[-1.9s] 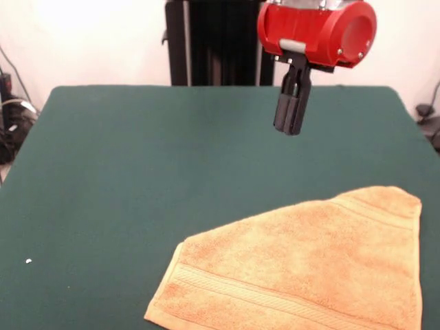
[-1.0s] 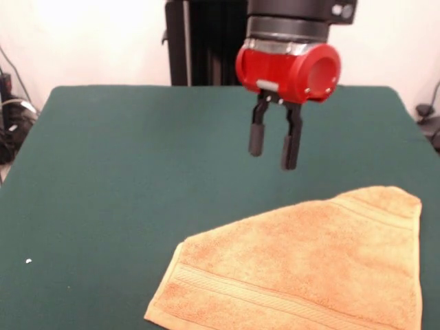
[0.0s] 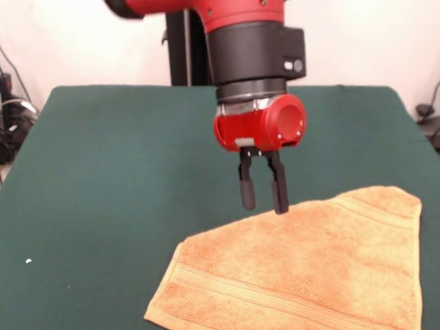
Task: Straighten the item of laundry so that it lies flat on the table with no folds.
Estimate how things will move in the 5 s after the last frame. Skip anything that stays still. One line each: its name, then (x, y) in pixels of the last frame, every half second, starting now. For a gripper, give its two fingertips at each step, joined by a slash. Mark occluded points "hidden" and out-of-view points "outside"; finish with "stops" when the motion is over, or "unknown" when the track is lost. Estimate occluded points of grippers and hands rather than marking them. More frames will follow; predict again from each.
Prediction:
gripper: (278, 224)/(255, 220) (316, 241)/(291, 243) (378, 236)/(351, 240) (409, 206)/(377, 213) (369, 197)/(340, 204) (324, 195)/(300, 200) (282, 198)/(263, 202) (282, 204)/(265, 207) (306, 203)/(290, 206) (316, 208)/(300, 212) (345, 223)/(328, 230)

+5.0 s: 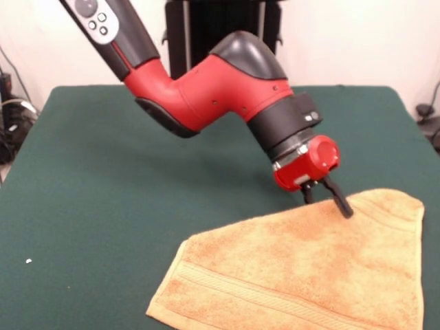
orange towel: (309, 275) (322, 283) (325, 286) (306, 282) (266, 274) (233, 253) (239, 235) (237, 222) (238, 210) (246, 192) (253, 181)
gripper: (351, 227)/(333, 234) (369, 253)/(367, 253) (373, 257)/(373, 257) (342, 244)/(342, 244) (286, 220)/(286, 220) (254, 189)/(254, 189) (259, 169)/(259, 169) (256, 158)/(256, 158) (258, 150)/(258, 150) (268, 132)/(268, 132) (276, 126)/(276, 126)

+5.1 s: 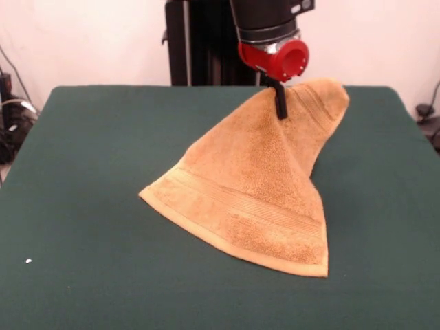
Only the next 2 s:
orange towel: (253, 180) (258, 181) (258, 184) (258, 187) (258, 188)
gripper: (276, 126)/(276, 126) (290, 130)/(286, 127) (311, 135)/(297, 126) (315, 135)/(300, 127) (320, 138)/(305, 129)

